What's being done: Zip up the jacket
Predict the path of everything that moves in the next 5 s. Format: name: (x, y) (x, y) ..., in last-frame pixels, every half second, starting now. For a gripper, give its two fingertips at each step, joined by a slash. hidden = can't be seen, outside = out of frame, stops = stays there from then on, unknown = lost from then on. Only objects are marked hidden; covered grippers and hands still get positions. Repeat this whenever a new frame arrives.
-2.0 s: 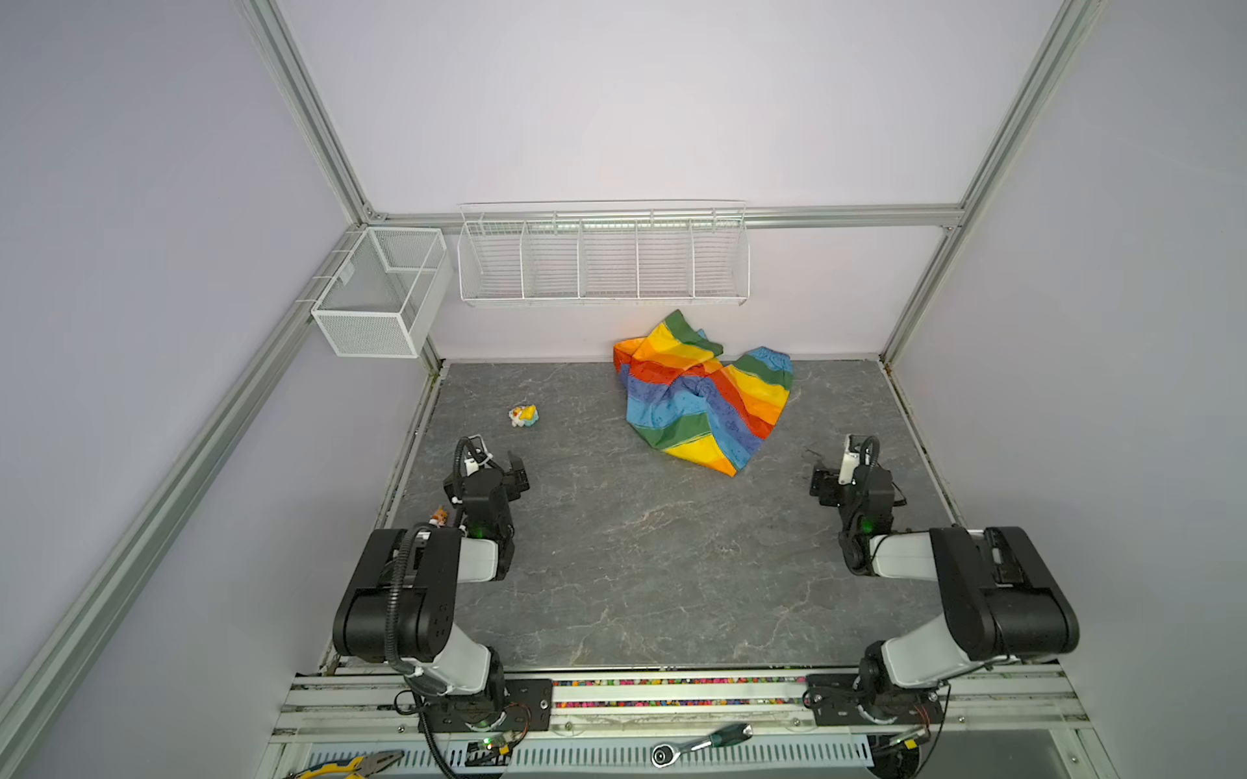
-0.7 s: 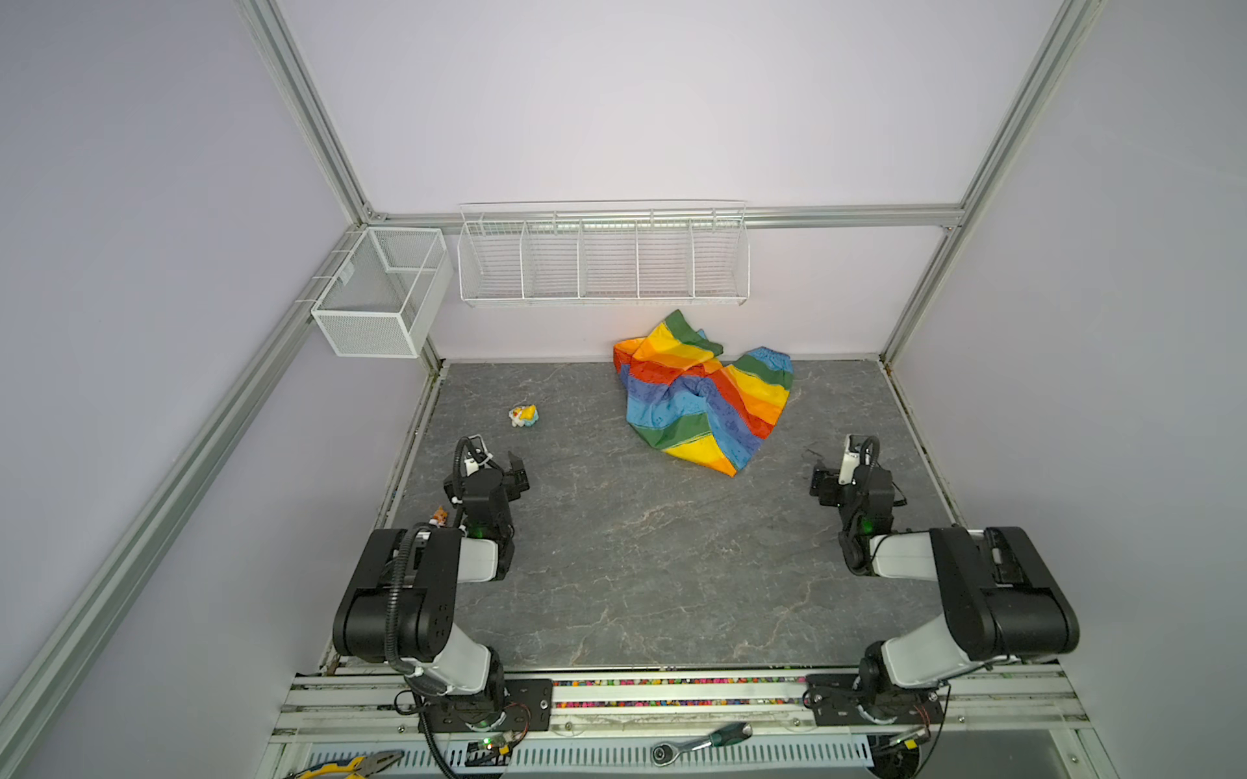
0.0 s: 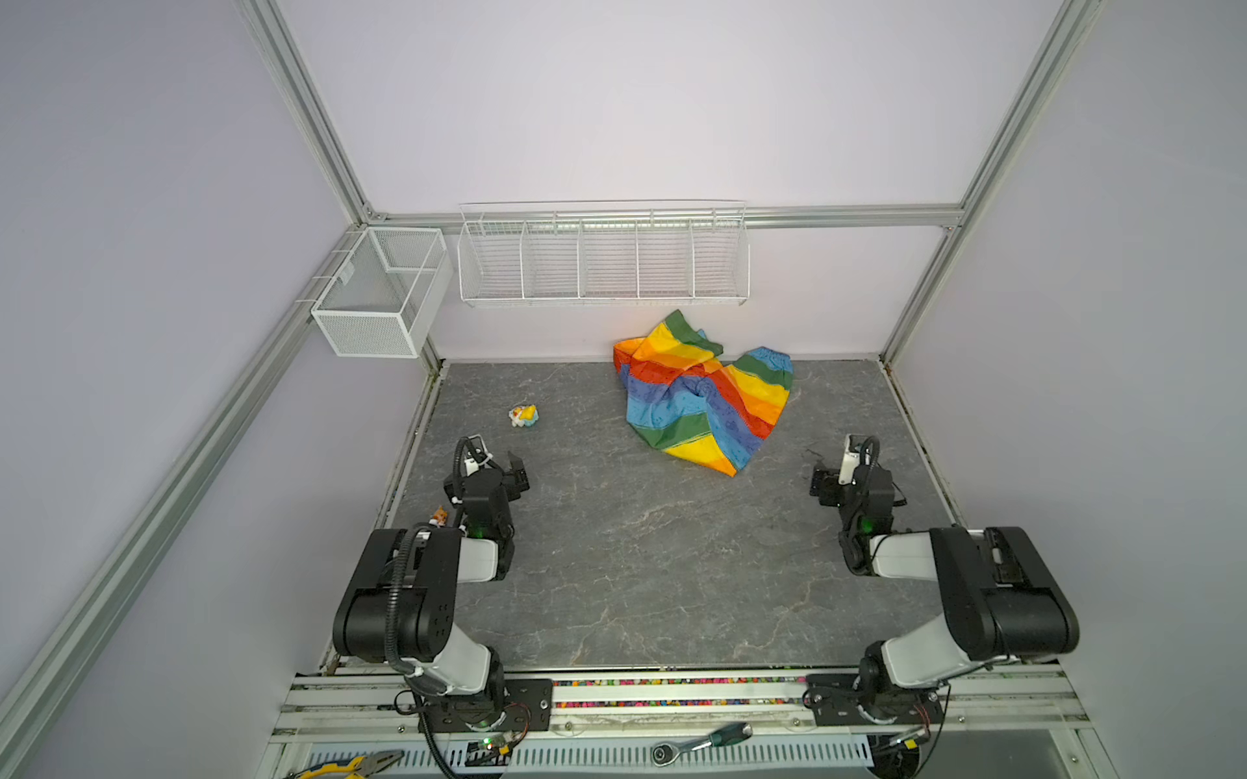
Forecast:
rainbow striped jacket: (701, 395) (701, 395) (701, 395) (701, 395) (701, 395) (701, 395) (701, 395) (701, 395) (708, 410) (739, 456) (750, 471)
robot's left gripper: (461, 468)/(509, 455) (461, 468)/(509, 455) (454, 466)/(503, 451) (422, 452)/(472, 424) (390, 466)/(431, 424) (466, 501)/(501, 465) (508, 516)/(534, 485) (519, 511)/(545, 482) (562, 497)/(591, 475) (595, 469)/(629, 452) (613, 462)/(644, 446)
robot's right gripper: (819, 462)/(862, 466) (819, 462)/(862, 466) (823, 459)/(866, 464) (854, 427)/(900, 441) (855, 399)/(898, 422) (739, 411)/(778, 423) (701, 412)/(734, 419) (706, 424)/(708, 424) (729, 428)/(730, 428) (815, 467)/(817, 467) (796, 474)/(836, 485)

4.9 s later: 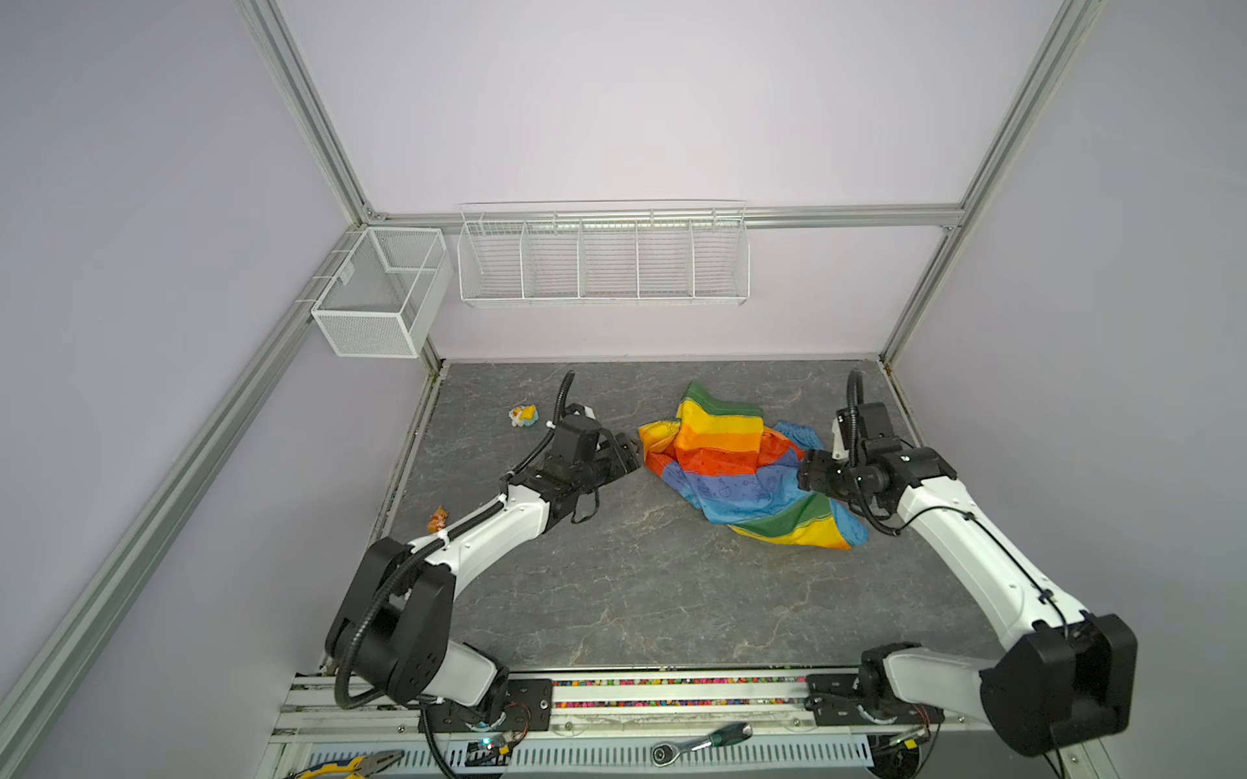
rainbow striped jacket: (750, 471) (750, 471) (749, 470) (743, 466) (729, 468) (712, 468) (691, 466) (674, 471) (685, 495) (698, 506) (698, 506)
robot's left gripper: (609, 462)/(641, 446) (637, 460)/(661, 448) (661, 426)/(662, 425) (640, 362)/(641, 361) (620, 371)/(622, 371) (613, 373)/(615, 372) (591, 367)/(592, 367) (555, 331)/(557, 330) (579, 354)/(581, 353) (576, 380)/(606, 373) (623, 464)/(658, 465)
robot's right gripper: (799, 474)/(836, 484) (795, 494)/(832, 504) (811, 478)/(813, 479) (791, 427)/(824, 435) (754, 514)/(793, 519) (697, 508)/(734, 500) (706, 477)/(708, 476) (744, 430)/(745, 429) (744, 429)/(745, 429) (749, 429)/(782, 434) (772, 477)/(810, 483)

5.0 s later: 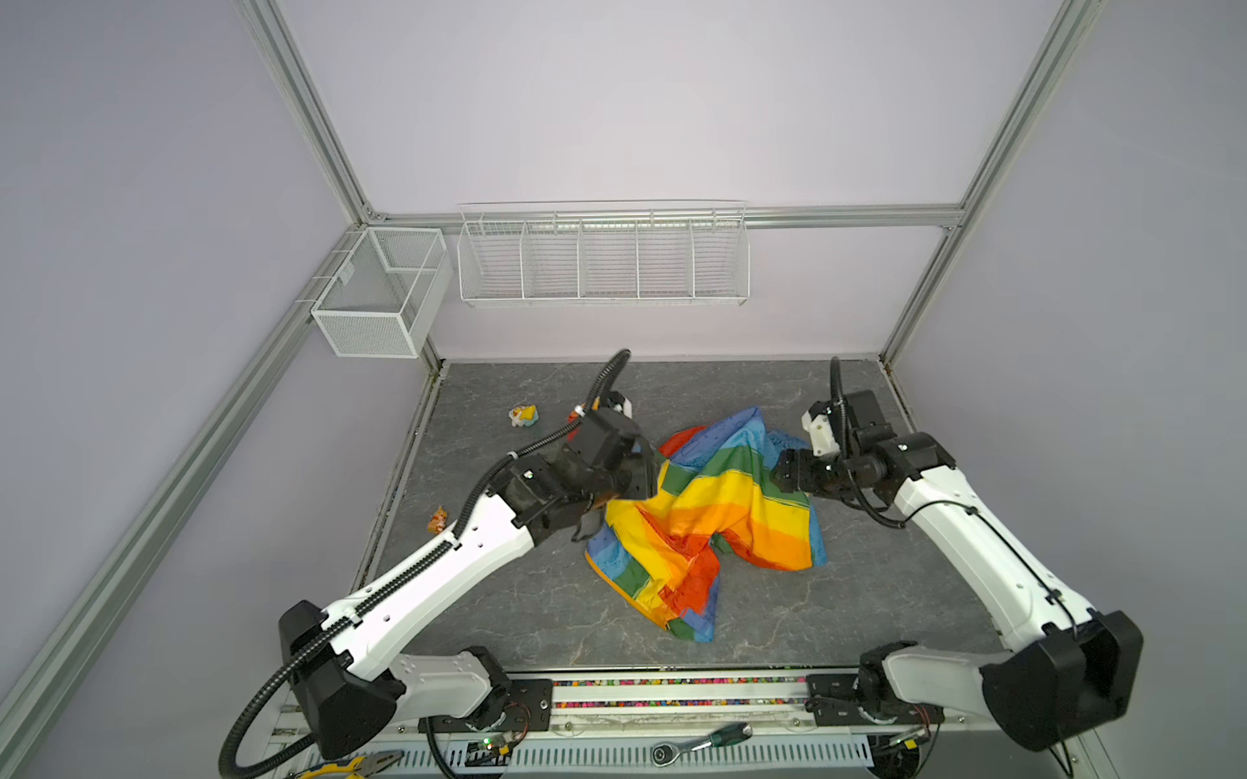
rainbow striped jacket: (698, 506) (698, 506) (696, 506) (706, 479) (717, 452) (710, 447) (703, 441) (714, 459) (701, 485) stops
robot's left gripper: (623, 465)/(659, 465) (665, 580)/(715, 593) (686, 583)/(696, 585) (665, 495)/(667, 495) (656, 407)/(657, 408) (656, 352)/(658, 352) (641, 341)/(643, 342) (645, 343)/(647, 344) (689, 375)/(691, 375) (664, 343)/(686, 342) (641, 349)/(674, 346)
robot's right gripper: (772, 477)/(810, 483) (755, 551)/(798, 555) (758, 548)/(775, 549) (778, 470)/(780, 470) (797, 405)/(798, 405) (811, 351)/(812, 351) (823, 343)/(823, 343) (824, 344)/(824, 343) (766, 378)/(767, 378) (766, 370)/(772, 375) (779, 361)/(801, 381)

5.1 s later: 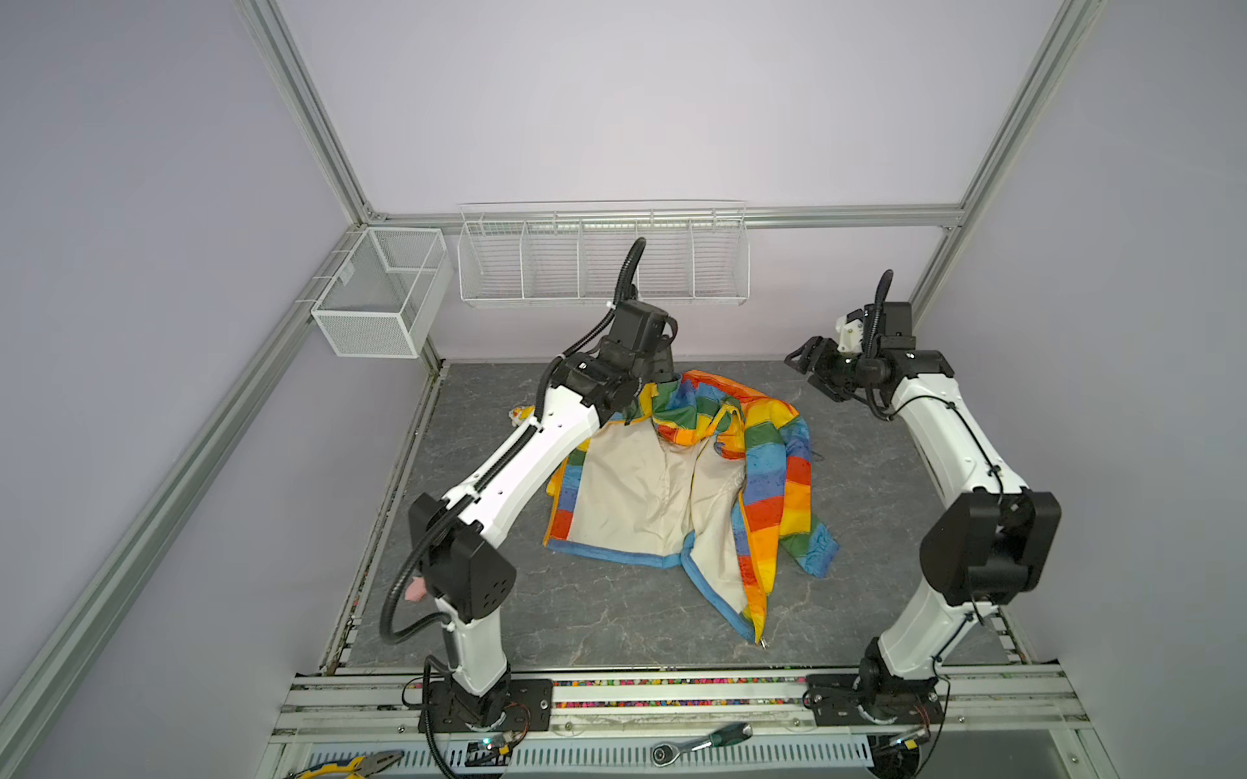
robot's left gripper: (633, 352)/(666, 349) (583, 464)/(617, 457) (663, 524)/(695, 526) (735, 565)/(766, 574) (740, 594)/(769, 603) (763, 599)/(765, 600) (744, 564)/(746, 564) (708, 559)/(710, 559) (712, 572)/(714, 572) stops
robot's right gripper: (787, 360)/(809, 379) (772, 445)/(803, 457) (744, 428)/(770, 432) (730, 416)/(744, 418) (744, 415)/(746, 415) (753, 408)/(754, 408) (775, 362)/(776, 363) (760, 383)/(762, 385) (778, 394)/(801, 409) (718, 418)/(745, 426) (709, 407)/(710, 408)

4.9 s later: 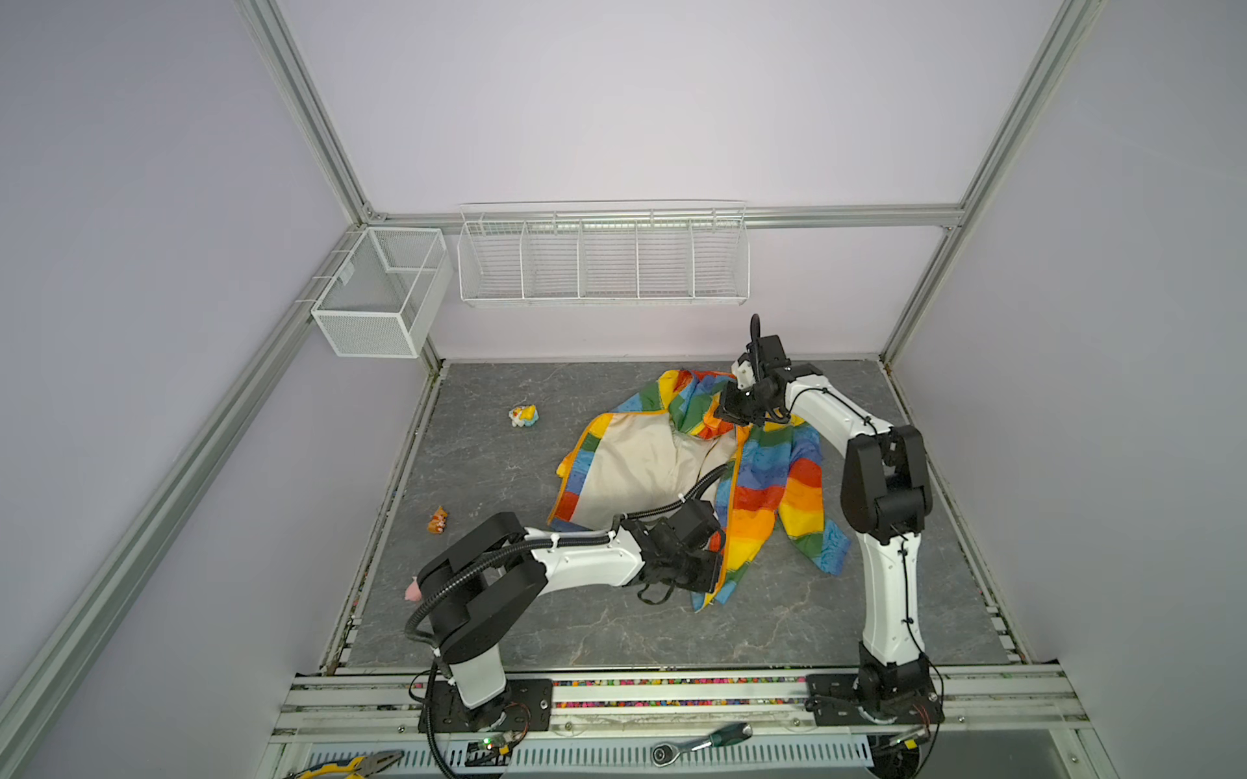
robot's right gripper: (714, 414)/(718, 416) (690, 355)/(691, 356) (686, 371)/(705, 386) (747, 414)/(773, 419) (743, 436)/(766, 444) (747, 417)/(760, 423) (749, 402)/(750, 403) (784, 368)/(785, 370) (796, 404)/(808, 418) (761, 413)/(783, 425) (739, 429)/(758, 443)

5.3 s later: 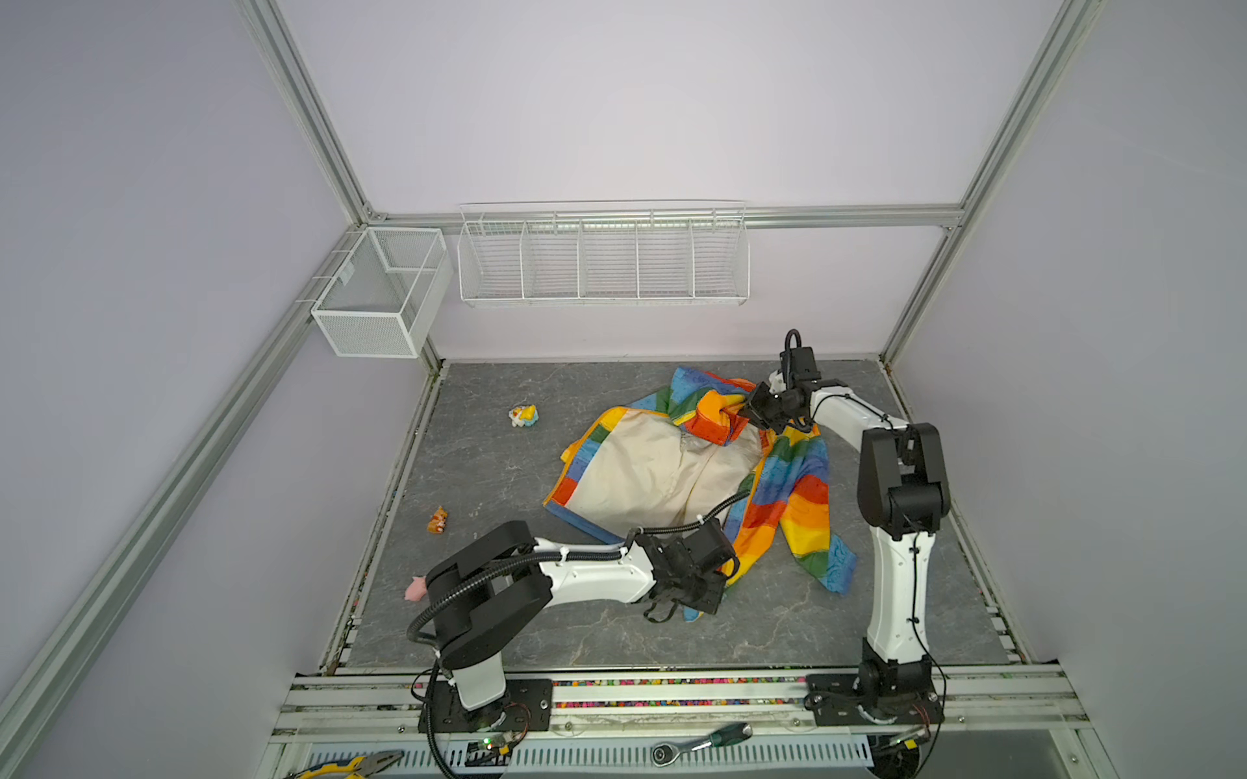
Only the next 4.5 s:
robot's right gripper: (739, 412)/(743, 416) (760, 363)/(761, 364) (760, 366)/(767, 380) (786, 372)/(804, 391) (744, 411)/(764, 418) (738, 415)/(760, 417) (738, 419)/(755, 420) (744, 421)/(746, 422) (763, 383)/(765, 384) (761, 375)/(762, 376)

